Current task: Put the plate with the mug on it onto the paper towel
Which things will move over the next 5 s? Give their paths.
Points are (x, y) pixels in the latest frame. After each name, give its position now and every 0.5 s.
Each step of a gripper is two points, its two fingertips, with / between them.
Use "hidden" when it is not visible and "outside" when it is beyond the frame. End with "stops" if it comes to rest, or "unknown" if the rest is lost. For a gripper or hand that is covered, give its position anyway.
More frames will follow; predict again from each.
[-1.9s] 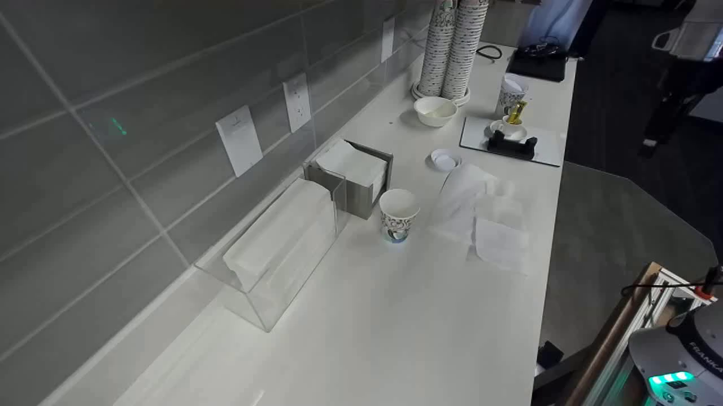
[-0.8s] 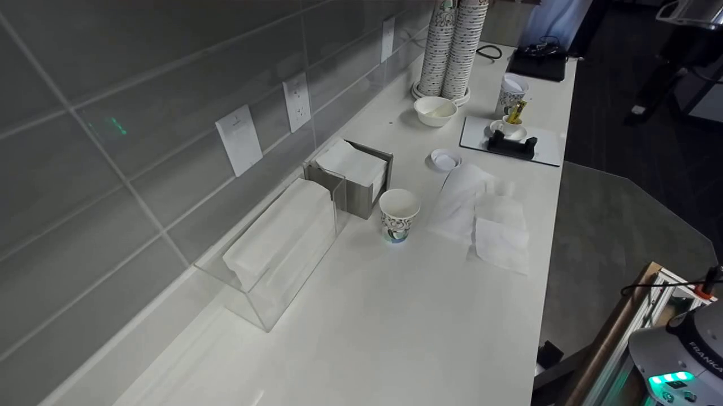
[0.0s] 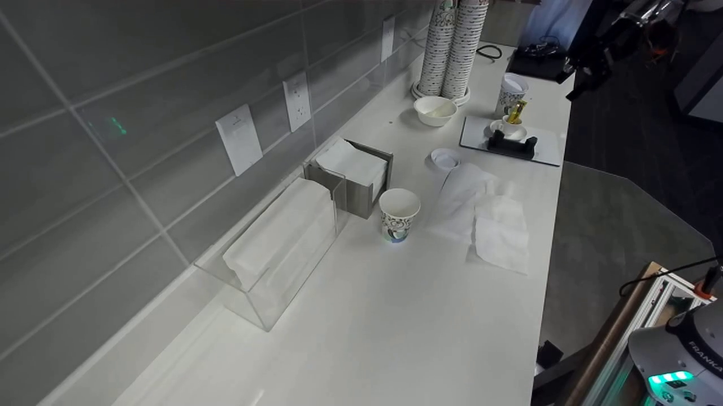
gripper: (570, 100)/(559, 84) (558, 110)/(544, 94) (556, 112)/(542, 96) (554, 116)/(540, 101) (550, 122)/(537, 108) (535, 125)/(527, 118) (531, 130)/(524, 124) (528, 133)/(522, 128) (524, 133)/(520, 128) stops

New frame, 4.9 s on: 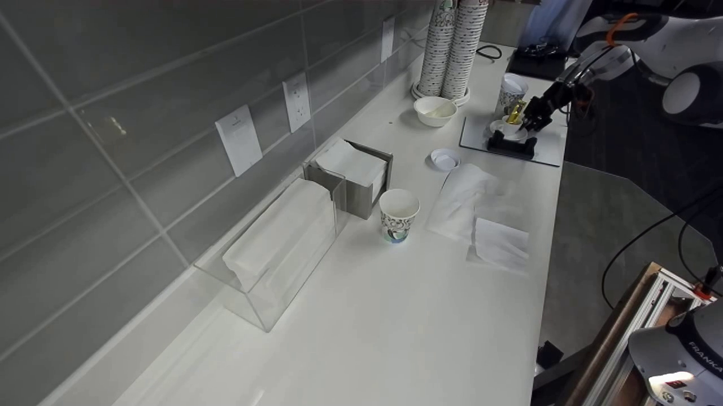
white saucer: (506, 133) (505, 132) (507, 130) (510, 131) (512, 128) (511, 126) (509, 131) (508, 136) (514, 141) (506, 148) (498, 156)
white mug with yellow packet: (512, 124) (510, 123) (508, 123) (510, 124) (514, 121) (514, 119) (512, 124) (511, 129) (519, 133) (509, 140) (502, 149)
gripper: (522, 135)/(519, 131) (520, 135)/(518, 133) (518, 132)/(517, 131) (520, 134)/(519, 133) (523, 131)/(523, 130) (522, 124)/(522, 123) (519, 126)/(518, 125) (517, 136)/(517, 135) (523, 139)/(523, 138) (522, 140)/(522, 139) (506, 153)/(505, 152)

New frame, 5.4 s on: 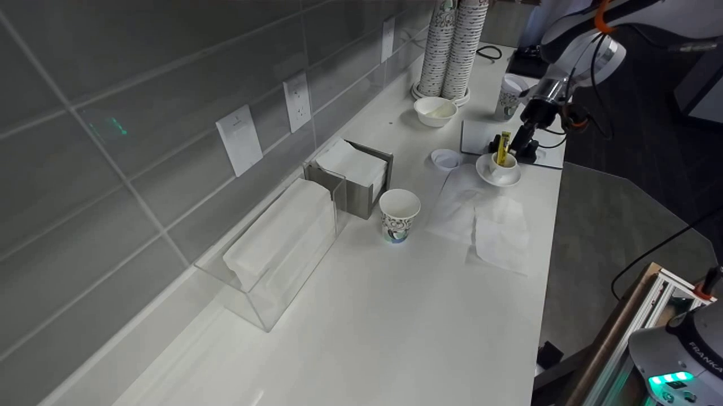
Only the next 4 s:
white saucer: (498, 170) (506, 178) (479, 188) (465, 191) (462, 198) (465, 203) stops
white mug with yellow packet: (503, 164) (511, 171) (484, 181) (468, 184) (464, 190) (468, 195) stops
gripper: (507, 165)/(507, 165) (516, 174)/(516, 174) (491, 186)/(491, 185) (480, 187)/(479, 186) (478, 195)/(477, 194) (483, 197)/(480, 197) (490, 192)/(482, 192) (510, 170)/(502, 181) (532, 136)/(523, 157)

